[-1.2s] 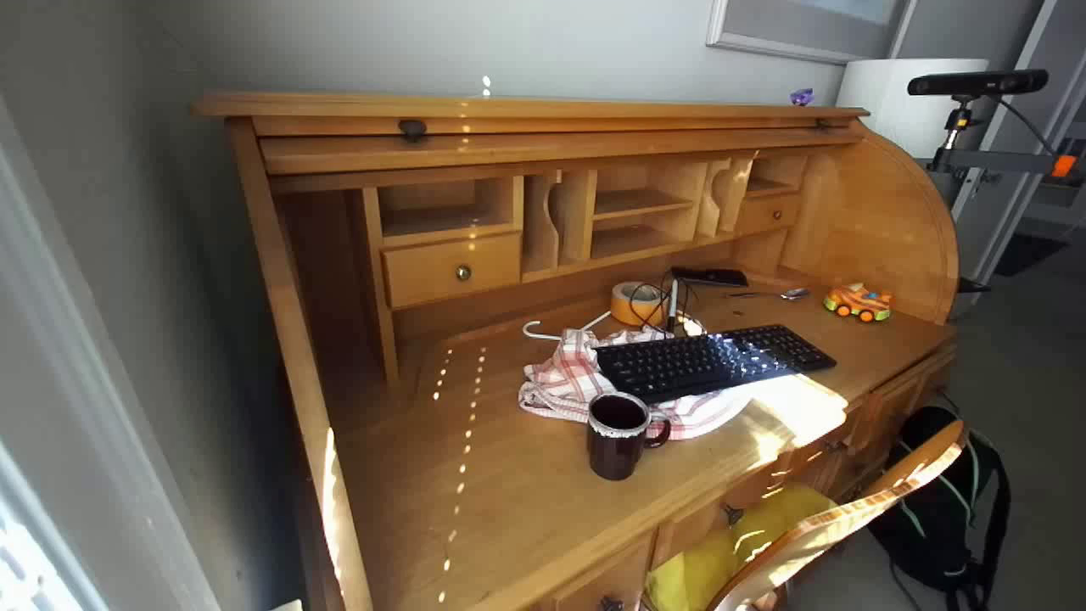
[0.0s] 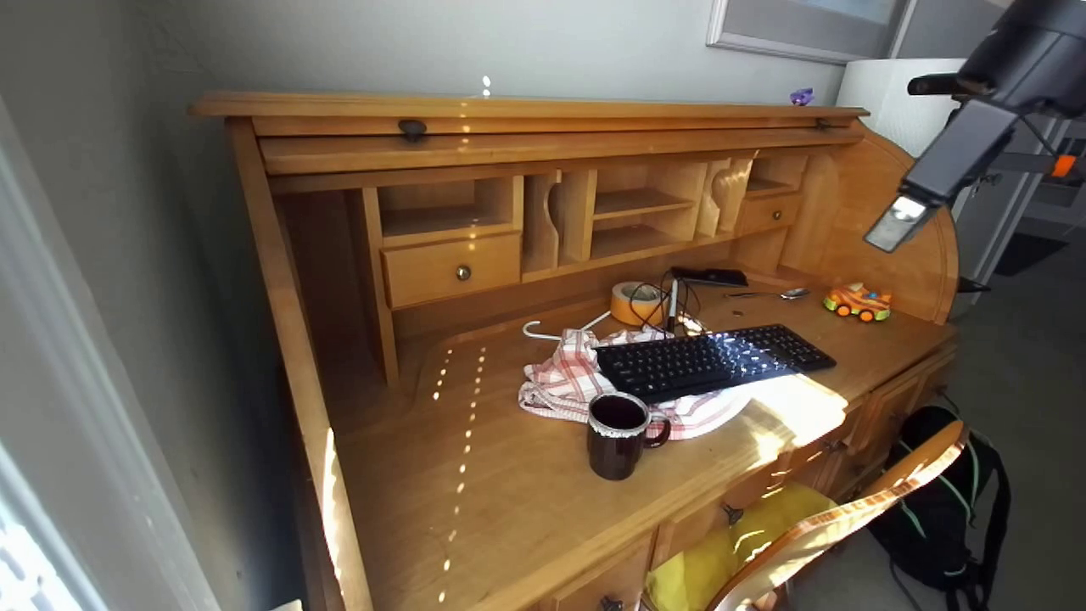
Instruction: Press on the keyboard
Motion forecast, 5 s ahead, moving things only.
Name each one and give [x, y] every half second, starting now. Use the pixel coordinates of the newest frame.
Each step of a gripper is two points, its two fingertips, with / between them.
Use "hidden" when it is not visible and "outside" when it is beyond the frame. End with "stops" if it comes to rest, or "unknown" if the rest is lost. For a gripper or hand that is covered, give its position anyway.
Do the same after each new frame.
gripper: [893, 237]/[875, 247] [758, 258]/[740, 257] [722, 302]/[721, 302] [707, 335]/[706, 335] [703, 336]/[703, 336] [712, 358]/[711, 358] [713, 377]/[713, 377] [707, 380]/[707, 380] stops

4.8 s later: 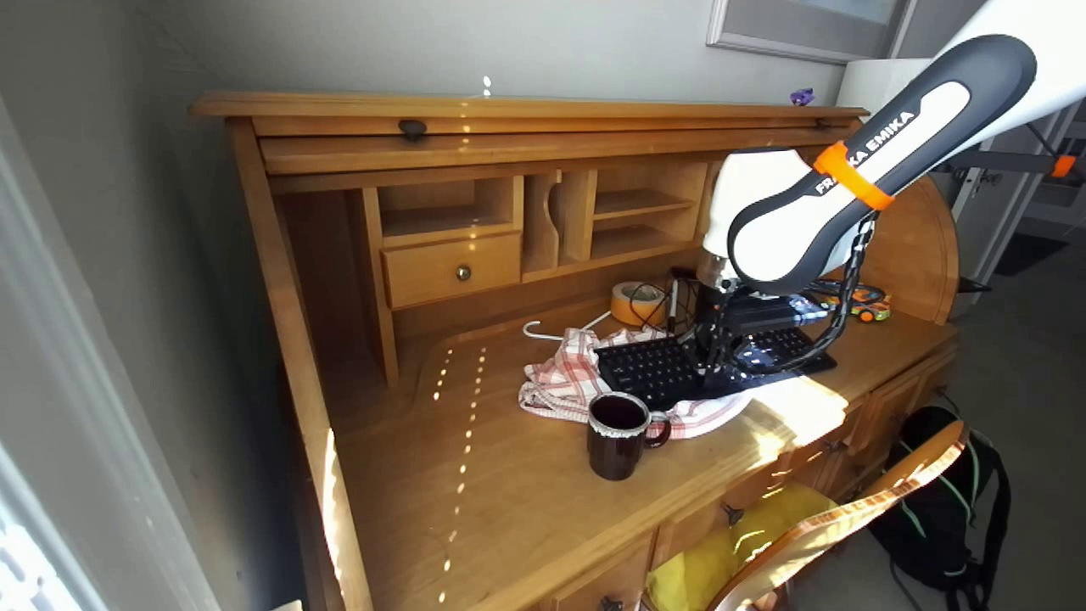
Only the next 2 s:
gripper: [703, 385]/[703, 385] [703, 384]/[703, 384] [698, 374]/[697, 374] [716, 330]/[716, 330] [789, 310]/[757, 312]

